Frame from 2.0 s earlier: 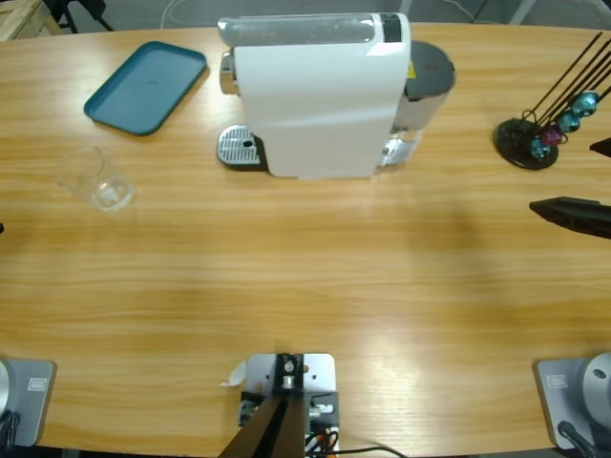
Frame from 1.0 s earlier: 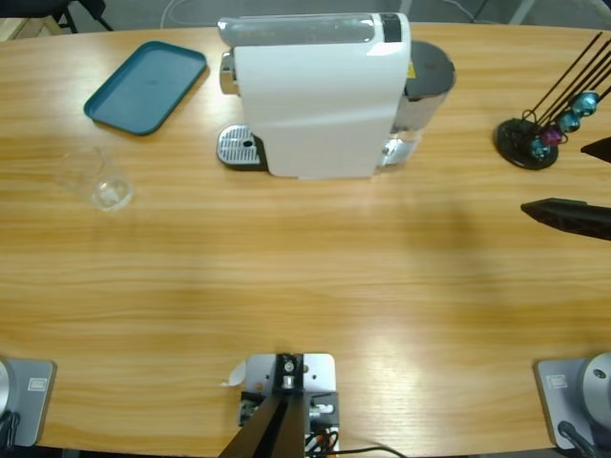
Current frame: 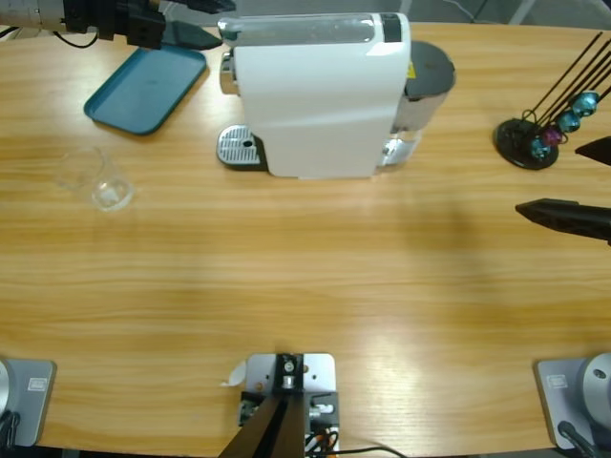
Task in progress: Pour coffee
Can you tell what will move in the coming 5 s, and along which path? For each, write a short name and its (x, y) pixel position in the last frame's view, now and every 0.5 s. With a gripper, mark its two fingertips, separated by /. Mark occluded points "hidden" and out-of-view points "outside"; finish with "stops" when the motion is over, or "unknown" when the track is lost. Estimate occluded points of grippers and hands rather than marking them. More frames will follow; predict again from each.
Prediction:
silver coffee machine lever: (296, 30) (328, 19) (360, 11) (366, 11) stops
blue coffee capsule: (584, 104) (584, 104) (584, 104) (584, 104) (584, 104) (584, 104) (583, 102) (599, 84) hidden (438, 76) (313, 32)
robot's left gripper: (206, 23)/(206, 23) (211, 11)/(211, 11) outside (128, 6)/(172, 67) (122, 67)/(161, 132) (126, 84)/(164, 145) (126, 91)/(165, 150) (131, 106)/(168, 165) (134, 108)/(170, 167) (105, 100)/(145, 160) (65, 113)/(106, 173)
robot's right gripper: (544, 210)/(603, 153) (537, 207)/(596, 150) (566, 144)/outside outside (588, 112)/outside (587, 108)/(608, 109) (597, 107)/(597, 107) outside outside (529, 99)/(529, 99) outside

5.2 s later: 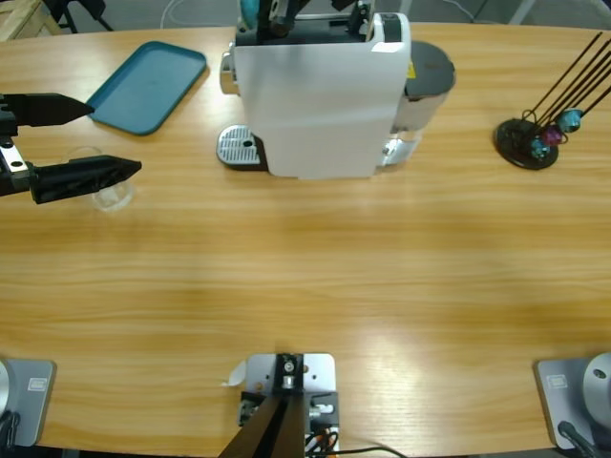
silver coffee machine lever: (366, 11) (366, 11) (366, 11) (366, 11) (366, 11) (366, 11) (362, 11) (340, 16) (305, 23) (296, 30) (296, 30)
blue coffee capsule: (250, 10) (248, 28) (261, 22) hidden hidden hidden hidden hidden hidden hidden hidden
robot's left gripper: (65, 113)/(108, 172) (70, 116)/(113, 174) (79, 122)/(121, 178) (79, 120)/(122, 176) (79, 121)/(122, 175) (82, 124)/(123, 179) (26, 87)/(80, 138) outside/(52, 129) outside/(44, 118) stops
robot's right gripper: outside (267, 13)/(267, 12) (284, 2)/(284, 1) (271, 57)/outside outside outside outside outside outside (241, 48)/(241, 48) (225, 6)/outside

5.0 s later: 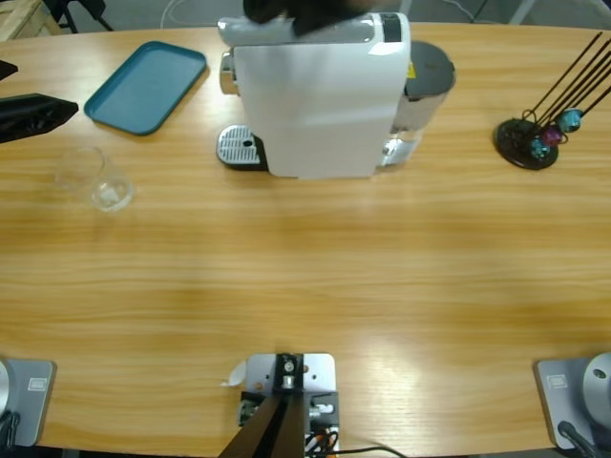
clear glass cup: (95, 179) (95, 179) (95, 179) (97, 179) (100, 177) (134, 156) (170, 121) (204, 118) (222, 122) (226, 124) (227, 124)
robot's left gripper: outside/(42, 116) outside/(57, 141) (33, 176)/(95, 174) (49, 173)/(103, 172) (88, 167)/(88, 167) (124, 144)/(124, 144) (145, 96)/(145, 96) (196, 94)/(196, 94) (223, 107)/(223, 107) (222, 106)/(222, 106) (225, 89)/(228, 127)
robot's right gripper: (225, 6)/outside (509, 124)/(578, 62) (500, 229)/(559, 172) (495, 234)/(553, 179) (473, 233)/(531, 180) (544, 231)/(598, 169) (578, 261)/outside (580, 263)/outside (581, 256)/outside stops

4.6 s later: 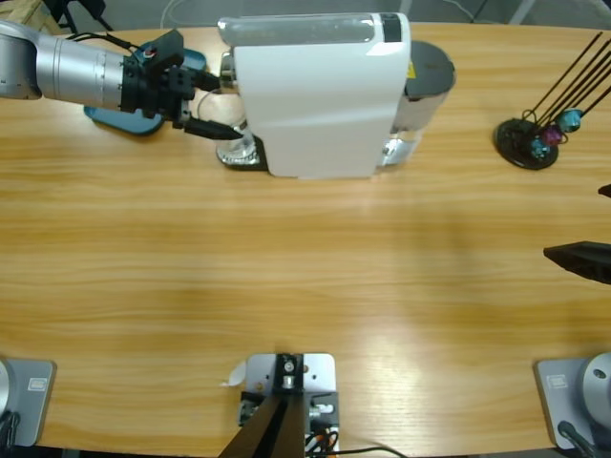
robot's left gripper: (224, 108)/(224, 108) (225, 88)/(228, 127) (227, 79)/(231, 132) (216, 69)/(221, 121) (179, 78)/(187, 132) (162, 79)/(175, 129) (183, 90)/(191, 138) (199, 109)/(201, 120) (200, 112)/(201, 116) (215, 107)/(215, 111) (214, 89)/(221, 139)
robot's right gripper: (581, 255)/outside (581, 255)/outside (581, 255)/outside (579, 258)/outside (568, 257)/outside (572, 264)/outside stops

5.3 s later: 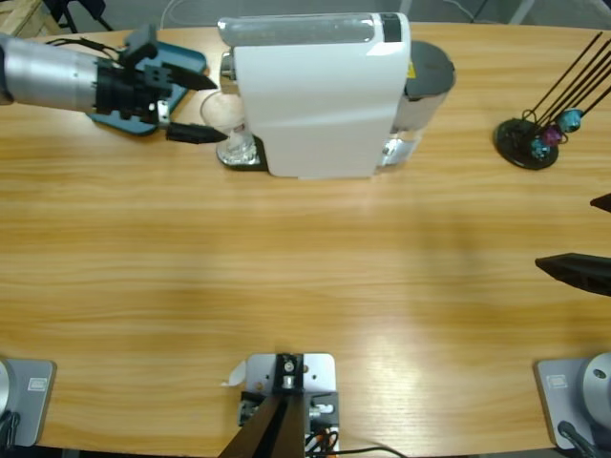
robot's left gripper: (200, 83)/(206, 134) (114, 120)/(139, 162) (89, 123)/(118, 172) (86, 124)/(115, 173) (86, 124)/(115, 174) (87, 127)/(116, 176) (87, 127)/(116, 176) (88, 128)/(117, 177) stops
robot's right gripper: (571, 264)/outside outside outside outside outside outside outside outside outside outside outside

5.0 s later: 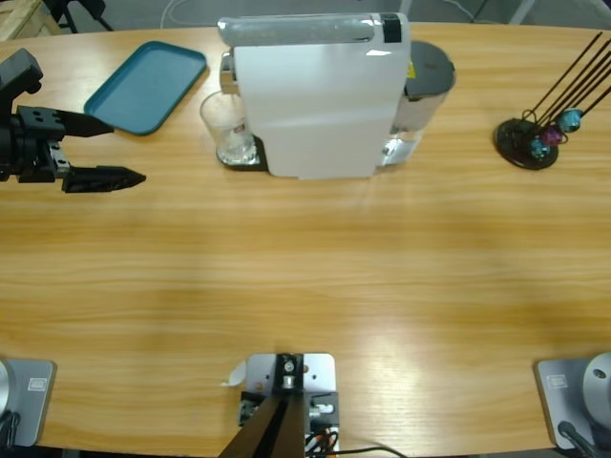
robot's left gripper: (93, 129)/(120, 179) (88, 121)/(116, 172) (86, 107)/(113, 161) (72, 94)/(101, 149) (78, 97)/(105, 151) (78, 93)/(105, 147) (88, 100)/(114, 151) (88, 99)/(114, 152) stops
robot's right gripper: outside outside (492, 37)/(557, 5) (523, 205)/(570, 152) (522, 201)/(569, 148) (521, 204)/(568, 152) (519, 202)/(566, 148) (519, 203)/(566, 149) (520, 203)/(567, 148) (520, 203)/(567, 148) (514, 204)/(561, 151)

